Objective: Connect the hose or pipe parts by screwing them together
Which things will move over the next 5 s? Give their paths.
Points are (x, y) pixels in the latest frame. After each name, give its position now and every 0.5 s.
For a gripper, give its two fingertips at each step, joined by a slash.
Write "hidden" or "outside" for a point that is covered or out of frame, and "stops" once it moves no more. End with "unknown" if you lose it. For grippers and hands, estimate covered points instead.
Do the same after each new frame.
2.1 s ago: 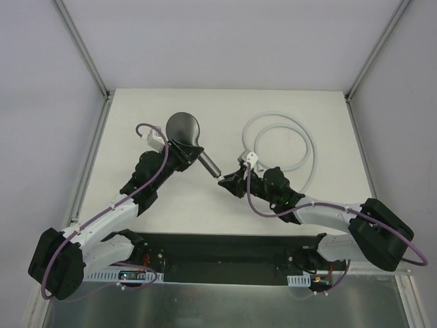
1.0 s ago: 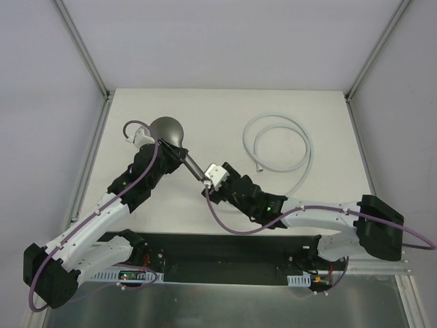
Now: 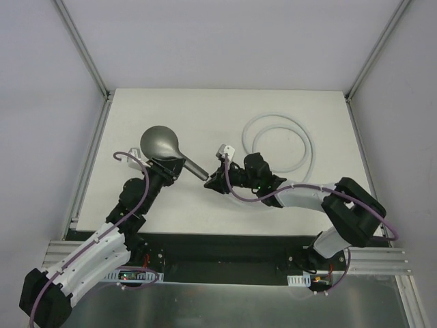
grey shower head: (171, 151) (183, 169) (185, 178) (185, 180) (185, 180) (180, 169) (174, 159) (176, 153) (180, 150) (172, 149) (165, 150)
robot's left gripper: (183, 160)/(185, 158) (191, 159)/(191, 159) (179, 158)/(190, 152) (182, 178)/(197, 165) (185, 189)/(196, 176) (188, 179)/(191, 175) (182, 167)/(185, 162) (186, 161)/(188, 158) (190, 156)/(193, 155) (179, 158)/(183, 154) (175, 160)/(179, 155)
robot's right gripper: (204, 184)/(206, 180) (207, 182)/(209, 178) (211, 182)/(216, 176) (222, 194)/(231, 185) (231, 195)/(240, 186) (225, 202)/(237, 184) (205, 189)/(210, 180) (205, 185)/(207, 182) (204, 185)/(208, 177) (196, 192)/(210, 173) (202, 181)/(204, 178)

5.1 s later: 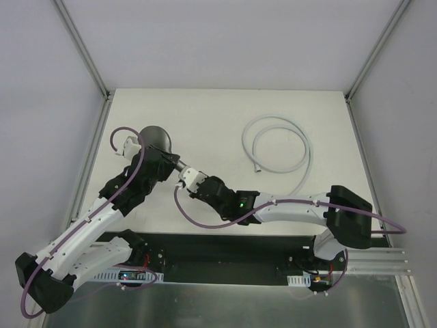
grey shower head: (163, 150) (174, 153) (179, 150) (174, 153) (170, 152) (174, 154) (181, 154) (185, 145) (186, 147) (184, 151) (184, 151)
robot's left gripper: (175, 161)/(178, 156) (184, 162)/(187, 160) (188, 158)/(191, 156) (182, 161)/(185, 157) (181, 161)/(184, 157) (186, 165)/(188, 161) (189, 163)/(192, 160) (183, 150)/(188, 146) (186, 153)/(191, 151) (181, 159)/(198, 152) (182, 143)/(202, 137)
robot's right gripper: (201, 182)/(204, 178) (201, 189)/(202, 186) (204, 185)/(209, 175) (203, 194)/(216, 175) (209, 186)/(212, 182) (209, 190)/(211, 187) (212, 187)/(223, 177) (247, 178)/(265, 171) (263, 184)/(284, 179) (272, 184)/(295, 183) (271, 185)/(294, 182)

